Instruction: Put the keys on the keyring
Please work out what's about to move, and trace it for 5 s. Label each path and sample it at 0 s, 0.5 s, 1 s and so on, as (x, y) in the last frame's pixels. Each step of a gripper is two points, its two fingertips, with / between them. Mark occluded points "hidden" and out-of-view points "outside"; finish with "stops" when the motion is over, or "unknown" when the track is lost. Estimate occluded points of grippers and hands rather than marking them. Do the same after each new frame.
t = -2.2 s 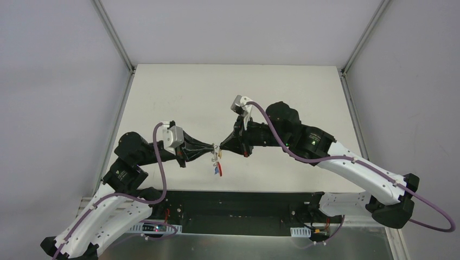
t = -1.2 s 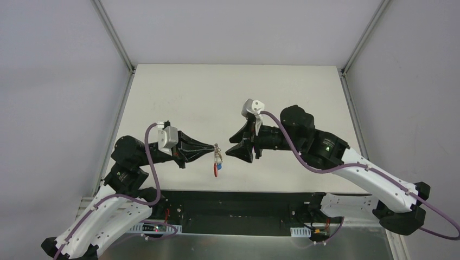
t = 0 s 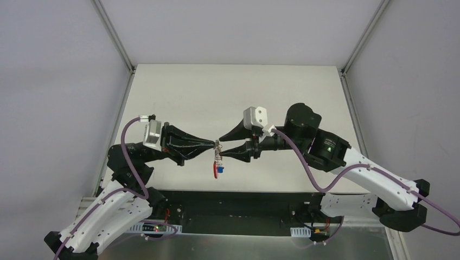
metal keyring holder with red handle: (216, 159) (217, 160) (218, 161) (223, 169) (221, 173) (221, 172) (220, 174) (216, 173) (211, 165) (213, 141) (210, 141)
key with blue tag: (220, 167) (220, 166) (219, 167) (228, 176) (223, 178) (223, 177) (224, 179) (217, 179) (213, 172) (221, 144) (215, 148)
key with yellow tag: (220, 149) (221, 152) (223, 156) (227, 163) (226, 168) (225, 165) (224, 167) (221, 165) (214, 156) (217, 134) (211, 133)
robot's left gripper: (214, 142)/(214, 143) (214, 143)/(214, 144) (215, 146)/(214, 150) (216, 145)/(215, 150) (221, 150)/(220, 153) (219, 156)/(219, 159) (220, 157)/(220, 158) (216, 157)/(216, 158) (210, 145)/(210, 146) (207, 124)/(208, 125) (202, 121)/(202, 122)
robot's right gripper: (219, 153)/(219, 140) (215, 147)/(215, 147) (218, 149)/(218, 149) (224, 155)/(224, 155) (223, 159)/(223, 159) (221, 156)/(221, 156) (221, 158)/(221, 158) (221, 158)/(222, 153) (228, 145)/(230, 135) (222, 147)/(223, 136) (215, 137)/(217, 126)

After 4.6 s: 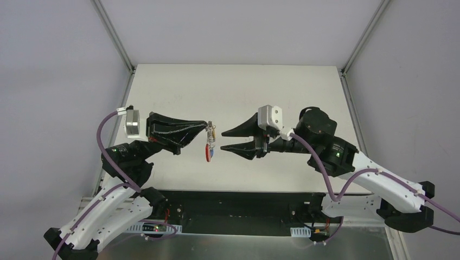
metal keyring holder with red handle: (209, 141) (210, 141) (206, 144) (203, 147) (206, 150) (209, 152) (215, 164) (222, 182) (218, 183) stops
key with blue tag: (211, 151) (216, 147) (209, 153) (202, 159) (211, 164) (215, 160) (220, 172) (225, 185) (219, 184) stops
key with yellow tag: (213, 133) (210, 134) (208, 136) (206, 138) (209, 142) (215, 145) (223, 157) (232, 178) (228, 179) stops
robot's left gripper: (205, 122)/(205, 122) (201, 122)/(201, 122) (199, 124)/(199, 124) (197, 125)/(197, 126) (198, 125)/(198, 126) (199, 128)/(199, 129) (202, 144)/(201, 149) (216, 152)/(215, 155) (216, 159)/(215, 162) stops
robot's right gripper: (220, 146)/(221, 134) (210, 135)/(212, 124) (208, 128)/(209, 121) (204, 130)/(205, 124) (201, 132)/(201, 129) (203, 133)/(203, 133) (218, 146)/(218, 146) (224, 170)/(224, 170) (220, 171)/(220, 171) (216, 169)/(216, 169) (216, 170)/(216, 170)

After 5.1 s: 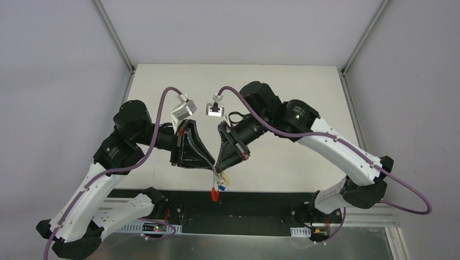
metal keyring holder with red handle: (215, 184) (216, 189) (214, 185) (213, 185) (213, 184) (213, 181) (212, 177) (211, 173) (208, 167) (206, 164) (204, 164)
key with blue tag: (221, 187) (219, 197) (214, 187) (220, 187) (217, 190) (215, 186) (214, 183) (213, 179) (212, 173) stops
key with yellow tag: (225, 178) (226, 182) (223, 180) (222, 178) (221, 177) (221, 175) (221, 172) (219, 166) (213, 155) (210, 150) (208, 152)
robot's left gripper: (215, 162)/(214, 165) (215, 160)/(214, 164) (214, 161)/(213, 165) (213, 161)/(212, 165) (213, 162)/(212, 165) (213, 163)/(213, 165) (214, 162)/(214, 162) (210, 154)/(210, 155) (205, 151)/(204, 152) (201, 146)/(201, 147) (196, 145)/(196, 145)
robot's right gripper: (217, 170)/(217, 170) (219, 174)/(219, 174) (216, 172)/(216, 172) (215, 170)/(215, 170) (214, 169)/(214, 169) (214, 168)/(214, 168) (214, 168)/(214, 167) (226, 160)/(227, 150) (225, 156)/(226, 144) (219, 155)/(218, 143) (208, 151)/(207, 142)

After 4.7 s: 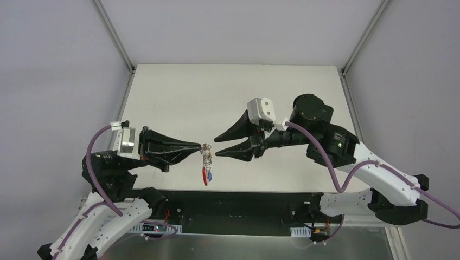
robot's right gripper: (215, 152)/(214, 141) (206, 151)/(205, 144) (205, 148)/(205, 148) (205, 149)/(205, 149) (205, 150)/(205, 149) (208, 157)/(207, 147) (207, 148)/(207, 146) (203, 146)/(203, 145) (203, 148)/(203, 142) (199, 150)/(199, 143) (199, 149)/(199, 149)

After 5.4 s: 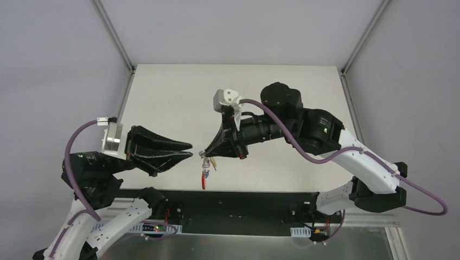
metal keyring holder with red handle: (204, 169) (216, 185) (219, 189) (214, 186) (215, 186) (215, 186) (216, 187) (214, 187) (209, 186) (209, 184) (211, 180)
key with blue tag: (206, 172) (220, 189) (223, 194) (217, 187) (219, 186) (220, 187) (217, 187) (214, 187) (219, 192) (216, 189) (214, 185)
key with yellow tag: (213, 162) (226, 178) (228, 182) (226, 180) (226, 180) (226, 180) (226, 180) (224, 180) (221, 181) (221, 179) (223, 177)
robot's left gripper: (192, 145)/(192, 151) (210, 151)/(208, 161) (218, 161)/(216, 166) (217, 166)/(216, 169) (217, 168)/(216, 170) (216, 170)/(215, 172) (216, 171)/(215, 172) (214, 172)/(214, 173) (214, 171)/(213, 173) (213, 172)/(213, 172) (212, 164)/(212, 164)
robot's right gripper: (205, 153)/(205, 152) (220, 171)/(220, 171) (219, 173)/(219, 173) (217, 170)/(217, 170) (218, 169)/(218, 169) (217, 168)/(217, 168) (218, 169)/(218, 169) (216, 170)/(216, 170) (213, 171)/(213, 171) (213, 171)/(213, 171) (216, 166)/(216, 165)

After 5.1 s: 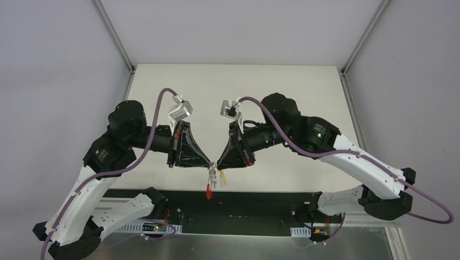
key with yellow tag: (223, 177) (213, 165) (213, 162) (212, 162) (216, 169) (217, 171) (218, 173) (218, 181) (218, 176) stops
robot's left gripper: (211, 163)/(211, 164) (208, 159)/(208, 160) (208, 156)/(208, 156) (206, 155)/(206, 156) (205, 156)/(205, 156) (205, 156)/(205, 157) (205, 158)/(202, 165) (211, 155)/(209, 160) (213, 158)/(211, 162) (213, 160)/(213, 161) (212, 158)/(212, 158)
robot's right gripper: (217, 167)/(217, 165) (220, 170)/(220, 164) (220, 165)/(219, 155) (213, 165)/(211, 157) (207, 163)/(206, 159) (207, 159)/(206, 159) (213, 162)/(213, 162) (213, 172)/(213, 172) (213, 165)/(213, 165) stops

